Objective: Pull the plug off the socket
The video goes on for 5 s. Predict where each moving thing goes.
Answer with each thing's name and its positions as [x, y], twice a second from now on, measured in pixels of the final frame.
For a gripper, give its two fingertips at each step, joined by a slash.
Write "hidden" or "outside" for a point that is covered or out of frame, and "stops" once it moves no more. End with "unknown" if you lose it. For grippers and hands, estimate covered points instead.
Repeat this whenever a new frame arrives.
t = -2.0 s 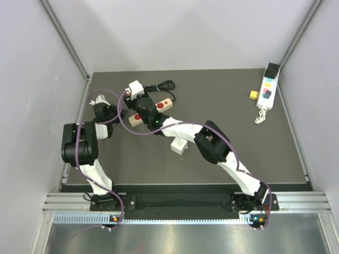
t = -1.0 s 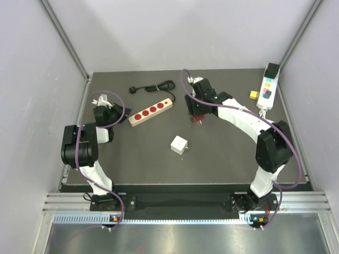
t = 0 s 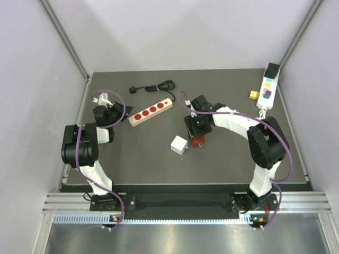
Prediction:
beige power strip with red sockets: [150, 112] [150, 112] [150, 112] [150, 112] [150, 112] [141, 93] [140, 91] stops
robot's left gripper: [132, 108]/[133, 107] [135, 111]/[136, 110] [145, 109]/[148, 108] [157, 117]/[165, 115] [150, 116]/[157, 114] [141, 100]/[148, 98] [144, 98]/[154, 95] [161, 91]/[169, 90] [166, 86]/[173, 86] [167, 86]/[174, 86] [172, 85]/[179, 86]
robot's right gripper: [190, 138]/[200, 135] [190, 133]/[204, 129] [206, 138]/[224, 137] [210, 137]/[228, 135] [208, 137]/[225, 134] [205, 133]/[223, 131] [217, 115]/[236, 117] [253, 104]/[270, 112] [260, 107]/[274, 114] [260, 111]/[269, 115] [256, 115]/[256, 115]

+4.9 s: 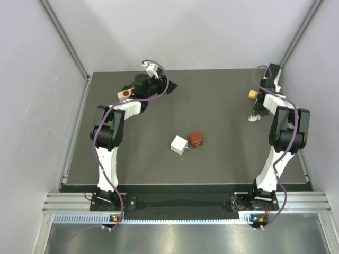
white power strip with coloured sockets: [268, 89] [252, 105] [246, 112] stops
yellow plug: [253, 95] [233, 109] [228, 118] [228, 121] hidden [228, 121] [228, 121] hidden hidden hidden hidden
black adapter plug: [273, 71] [258, 87] [252, 94] [251, 95] [251, 95] [251, 95] hidden hidden hidden hidden hidden
robot's left gripper: [171, 85]/[177, 85] [190, 92]/[196, 94] [207, 97]/[213, 100] [221, 107]/[226, 111] [239, 117]/[245, 122] [232, 121]/[234, 122] [234, 127]/[234, 127] [237, 127]/[237, 127] [236, 125]/[236, 125] stops
robot's right gripper: [259, 115]/[259, 115] [234, 130]/[234, 130] [233, 142]/[246, 146] [250, 115]/[266, 124] [252, 117]/[256, 120] [242, 114]/[252, 119] [239, 118]/[247, 122] [241, 119]/[247, 122] stops

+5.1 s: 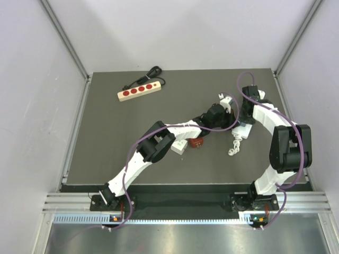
small blue-grey plug: [243, 123] hidden hidden [222, 135] [191, 162] [187, 159] stops
robot's left gripper: [238, 124]/[238, 124] [237, 123]/[237, 123] [233, 127]/[233, 127] [196, 94]/[198, 95] [178, 94]/[180, 94] [176, 93]/[178, 93] [175, 92]/[177, 92] [175, 91]/[177, 92] [179, 95]/[181, 95] [206, 100]/[208, 101] [217, 111]/[223, 113]
robot's right gripper: [242, 121]/[247, 122] [241, 105]/[245, 107] [247, 108]/[251, 109] [223, 131]/[227, 131] [188, 161]/[191, 160] [186, 158]/[189, 157] [182, 154]/[191, 153] [191, 141]/[205, 139] [226, 118]/[243, 123] [236, 121]/[252, 127] [238, 114]/[253, 121]

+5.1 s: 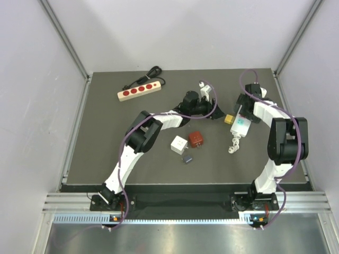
yellow plug: [229, 119] [230, 120] [230, 119] [230, 119] [230, 118] [229, 117] [228, 117] [226, 118] [217, 113] [203, 113] [185, 124]
robot's left gripper: [219, 112]/[225, 114] [217, 115]/[223, 120] [219, 115]/[225, 119] [221, 118]/[225, 119] [225, 118]/[229, 118] [227, 118]/[230, 118] [227, 118]/[230, 117] [222, 119]/[224, 117] [215, 113]/[217, 112] [205, 113]/[208, 113] [180, 122]/[184, 122]

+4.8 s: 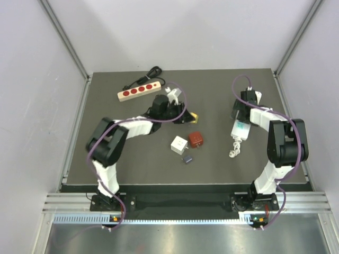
yellow plug: [193, 118] [169, 136] [163, 145] [165, 146] [164, 149] [160, 150] [160, 150] [160, 150] hidden hidden hidden
robot's left gripper: [191, 118]/[194, 118] [165, 136]/[169, 135] [161, 146]/[165, 145] [163, 147]/[167, 146] [161, 149]/[169, 146] [156, 139]/[168, 137] [193, 121]/[204, 124] [232, 106]/[235, 108] [242, 119]/[243, 121] [245, 122]/[245, 122] [244, 119]/[244, 119]
robot's right gripper: [236, 118]/[251, 123] [232, 116]/[249, 121] [230, 112]/[247, 117] [230, 112]/[246, 117] [230, 112]/[247, 117] [231, 110]/[248, 115] [238, 105]/[255, 111] [243, 88]/[260, 95] [243, 87]/[259, 93] [244, 92]/[260, 97] [242, 92]/[256, 98]

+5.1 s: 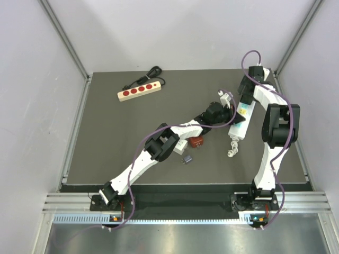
black adapter plug: [247, 96] [247, 96] [247, 97] [247, 98] [247, 100] [246, 101] [245, 96] [246, 89] [247, 87] [248, 88] [224, 125]
robot's left gripper: [244, 119]/[244, 119] [244, 120]/[244, 120] [244, 119]/[244, 119] [244, 119]/[244, 119] [244, 118]/[244, 118] [244, 117]/[244, 117] [245, 115]/[245, 115] [244, 116]/[244, 116] [242, 118]/[242, 118] [238, 126]/[238, 126] [202, 151]/[202, 151]
robot's right gripper: [242, 94]/[255, 99] [243, 96]/[253, 100] [243, 96]/[253, 99] [244, 98]/[254, 101] [243, 99]/[253, 102] [242, 99]/[252, 103] [242, 99]/[252, 102] [247, 82]/[257, 87] [247, 83]/[257, 88] [249, 84]/[261, 88] [218, 127]/[230, 126]

